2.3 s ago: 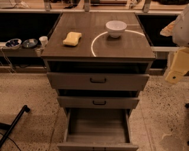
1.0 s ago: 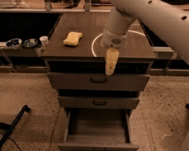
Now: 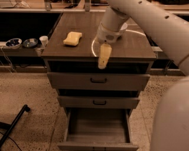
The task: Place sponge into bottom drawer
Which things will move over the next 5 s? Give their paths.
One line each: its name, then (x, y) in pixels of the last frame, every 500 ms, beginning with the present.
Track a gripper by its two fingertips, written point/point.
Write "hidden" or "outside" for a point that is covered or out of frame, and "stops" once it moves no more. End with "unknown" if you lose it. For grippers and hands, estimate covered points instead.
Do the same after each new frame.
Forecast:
yellow sponge: (72, 39) (72, 39) (72, 39) (72, 39) (72, 39) (66, 42) (64, 42) (73, 38) (88, 42) (89, 49) (99, 66)
robot gripper with yellow fingers: (102, 68)/(96, 40) (91, 56)/(91, 30) (82, 49)/(87, 27) (74, 47)/(84, 28) (69, 49)/(79, 31) (65, 50)/(71, 35) (66, 50)/(68, 35) (77, 48)/(75, 28) (92, 53)/(90, 30) (93, 60)/(91, 37) (102, 77)/(100, 54)

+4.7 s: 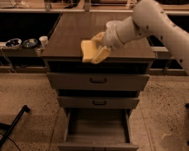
yellow sponge: (89, 51) (102, 76) (107, 91) (111, 102) (120, 116) (118, 119) (114, 124) (113, 126) (112, 126) (108, 128) (104, 131)
robot gripper with yellow fingers: (93, 63)/(92, 40) (106, 87)/(103, 64) (111, 102)/(108, 80) (116, 112)/(111, 90) (124, 125)/(119, 105) (122, 127)/(117, 108) (117, 133)/(113, 115) (117, 135)/(113, 116) (115, 134)/(112, 117) (110, 137)/(109, 120) (105, 140)/(106, 124)

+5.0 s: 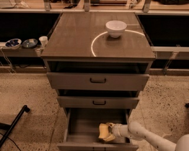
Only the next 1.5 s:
yellow sponge: (104, 131) (104, 131) (104, 133) (104, 135)
robot gripper with yellow fingers: (105, 140)/(106, 124) (105, 140)/(107, 123) (105, 142)/(108, 121) (105, 144)/(110, 118)

